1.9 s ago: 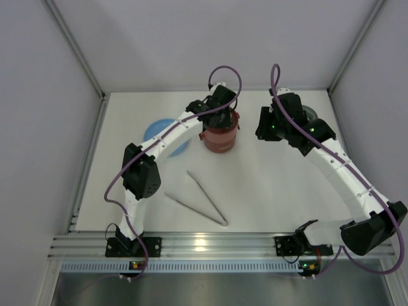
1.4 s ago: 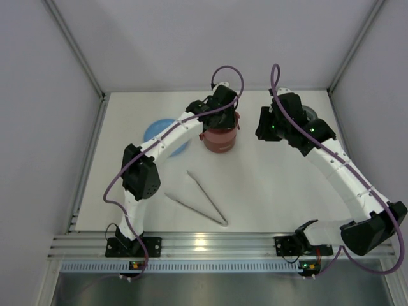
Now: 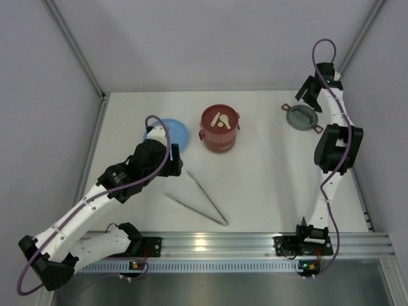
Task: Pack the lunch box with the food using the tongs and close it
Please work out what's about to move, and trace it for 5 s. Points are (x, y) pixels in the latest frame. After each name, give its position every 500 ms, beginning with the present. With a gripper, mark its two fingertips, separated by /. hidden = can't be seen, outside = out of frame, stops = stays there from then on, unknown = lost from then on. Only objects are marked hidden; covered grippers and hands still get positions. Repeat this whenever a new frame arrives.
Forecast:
gray translucent lid with red latches: (302, 118) (301, 118) (300, 120) (296, 127) (291, 133) (291, 133) (291, 133) (289, 133) (282, 133) (274, 125) (236, 107)
robot's left gripper: (165, 161)/(181, 163) (162, 163)/(179, 165) (162, 165)/(180, 167) (164, 165)/(182, 168) stops
robot's right gripper: (300, 101)/(314, 110) (306, 101)/(321, 109) (306, 109)/(316, 115) (304, 125)/(310, 129) (287, 127)/(292, 130) (293, 116)/(308, 119) (289, 127)/(304, 129) (286, 130)/(296, 131) (281, 131)/(285, 132) (277, 126)/(282, 127) (233, 110)/(238, 112)

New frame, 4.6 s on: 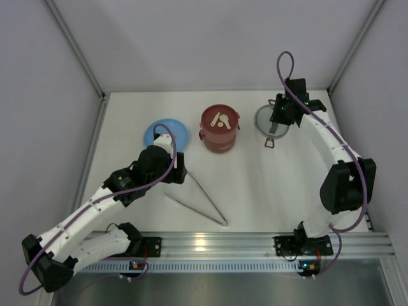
gray translucent lid with red latches: (272, 122) (224, 102) (223, 96) (224, 99) (223, 100) (225, 104) (223, 110) (220, 116) (220, 116) stops
robot's left gripper: (169, 168)/(186, 171) (166, 166)/(183, 169) (158, 159)/(177, 160) (158, 156)/(177, 156) stops
robot's right gripper: (271, 120)/(276, 121) (226, 99)/(230, 102) (224, 96)/(228, 99) (226, 95)/(230, 99) (225, 98)/(229, 101) (226, 102)/(230, 104) (222, 109)/(226, 111) (220, 113)/(225, 115) (220, 113)/(225, 115) (216, 113)/(223, 116) (213, 113)/(220, 116)

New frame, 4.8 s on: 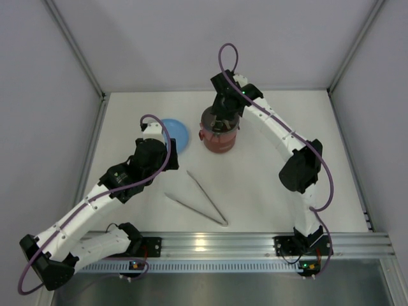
gray translucent lid with red latches: (220, 119) (219, 119) (219, 119) (221, 119) (224, 119) (221, 118) (219, 117) (220, 117) (222, 119) (226, 124) (230, 130)
red stacked lunch box: (219, 128) (219, 128) (219, 128) (220, 128) (220, 128) (220, 128) (220, 128) (220, 129) (222, 130) (225, 134) (229, 140)
robot's left gripper: (156, 154)/(176, 154) (156, 154)/(176, 155) (157, 155)/(176, 155) (159, 155)/(179, 156) (163, 156)/(182, 156) (163, 155)/(182, 155) (163, 155)/(182, 155) (164, 155)/(184, 155) (165, 154)/(184, 155) (175, 154)/(194, 154) (193, 150)/(210, 149)
robot's right gripper: (214, 114)/(221, 116) (212, 112)/(219, 115) (217, 109)/(223, 112) (220, 108)/(226, 112) (224, 110)/(230, 113) (217, 108)/(224, 111) (216, 106)/(221, 109) (220, 106)/(225, 109) (221, 107)/(226, 110) (223, 112)/(230, 115) (228, 122)/(236, 125)

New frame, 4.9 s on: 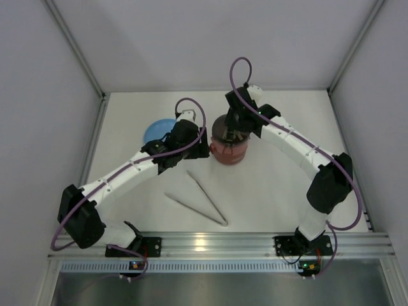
robot's left gripper: (191, 150)/(209, 149) (197, 148)/(214, 146) (194, 145)/(211, 143) (190, 145)/(208, 144) (189, 147)/(207, 146) (190, 148)/(208, 147) (193, 150)/(210, 150) (193, 151)/(211, 151) (202, 157)/(219, 159) (204, 158)/(222, 161) (209, 155)/(226, 159)
robot's right gripper: (228, 122)/(236, 124) (226, 122)/(238, 122) (224, 117)/(240, 111) (234, 118)/(246, 109) (242, 118)/(251, 109) (239, 122)/(249, 115) (236, 125)/(246, 119) (232, 123)/(242, 120) (229, 126)/(240, 125) (229, 126)/(240, 125) (232, 128)/(243, 127)

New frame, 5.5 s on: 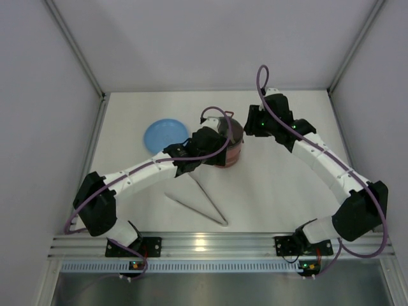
robot's left gripper: (207, 154)/(225, 157) (206, 153)/(224, 157) (205, 153)/(223, 156) (202, 154)/(221, 157) (200, 154)/(219, 157) (198, 155)/(217, 158) (195, 154)/(214, 157) (193, 154)/(212, 156) (188, 153)/(208, 156) (185, 153)/(205, 155) (183, 152)/(203, 154)
robot's right gripper: (245, 128)/(254, 128) (248, 147)/(249, 147) (243, 146)/(243, 147) (243, 146)/(243, 146) (243, 146)/(243, 146) (243, 145)/(243, 145) (241, 145)/(242, 145) (241, 144)/(242, 144) stops

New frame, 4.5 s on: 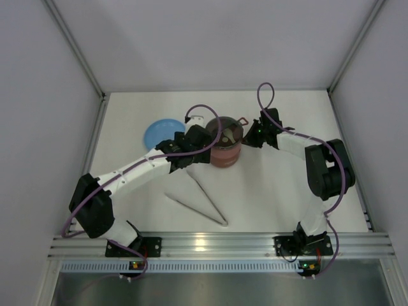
robot's left gripper: (185, 153)/(205, 155) (183, 152)/(203, 154) (183, 152)/(202, 153) (182, 152)/(202, 153) (181, 151)/(200, 152) (180, 151)/(200, 152) (178, 152)/(198, 153) (173, 148)/(193, 149) (172, 144)/(192, 144) (176, 145)/(196, 145) (177, 145)/(196, 145)
robot's right gripper: (241, 141)/(241, 142) (241, 141)/(241, 141) (242, 142)/(242, 142) (241, 141)/(241, 141) (241, 142)/(241, 142) (241, 142)/(241, 142) (242, 142)/(242, 142) (246, 141)/(247, 141) (263, 120)/(263, 120) (260, 104)/(260, 104) (247, 114)/(248, 114)

